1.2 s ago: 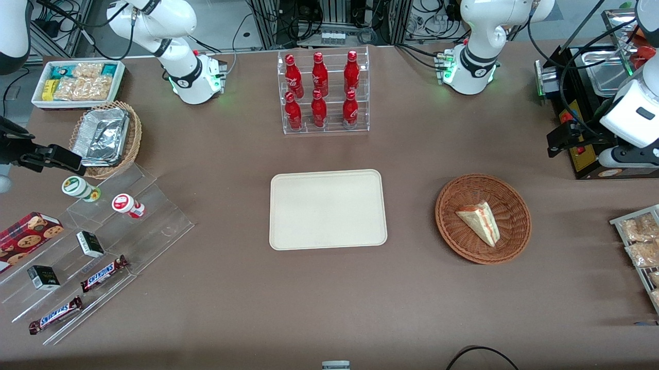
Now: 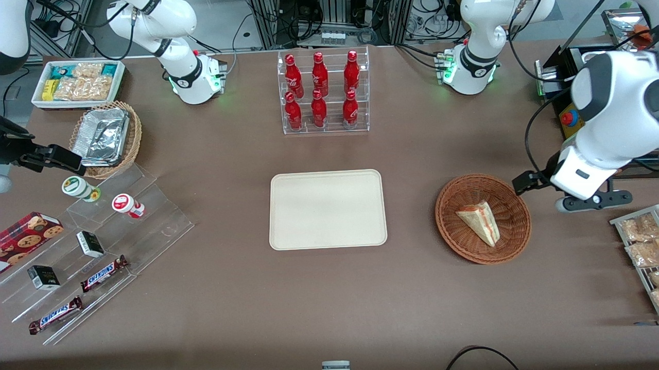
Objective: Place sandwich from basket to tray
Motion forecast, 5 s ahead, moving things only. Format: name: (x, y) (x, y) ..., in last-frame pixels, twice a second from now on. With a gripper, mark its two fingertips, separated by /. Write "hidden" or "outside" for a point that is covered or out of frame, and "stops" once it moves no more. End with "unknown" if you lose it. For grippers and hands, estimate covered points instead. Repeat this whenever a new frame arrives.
triangular sandwich: (480, 221) (480, 221) (480, 221) (480, 221) (481, 222) (485, 219) (462, 209) (409, 206) (370, 209) (331, 212) (330, 212)
gripper: (518, 192)/(553, 187) (491, 208)/(518, 195) (477, 214)/(501, 200) (471, 220)/(493, 206) (473, 219)/(485, 212) (490, 209)/(495, 206) (462, 197)/(468, 196) (397, 189)/(402, 188) (336, 193)/(341, 193) (327, 200)/(332, 200) (328, 202)/(332, 202)

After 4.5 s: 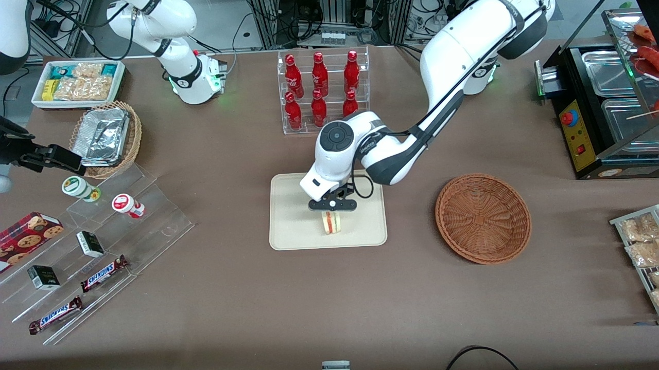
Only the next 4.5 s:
gripper: (327, 200)/(332, 200) (328, 201)/(332, 202) (322, 201)/(336, 202) (325, 209)/(355, 208) (379, 209)/(414, 202) (417, 205)/(453, 194) (464, 196)/(503, 189) (519, 182)/(561, 178) (554, 170)/(598, 167) (559, 143)/(604, 141)

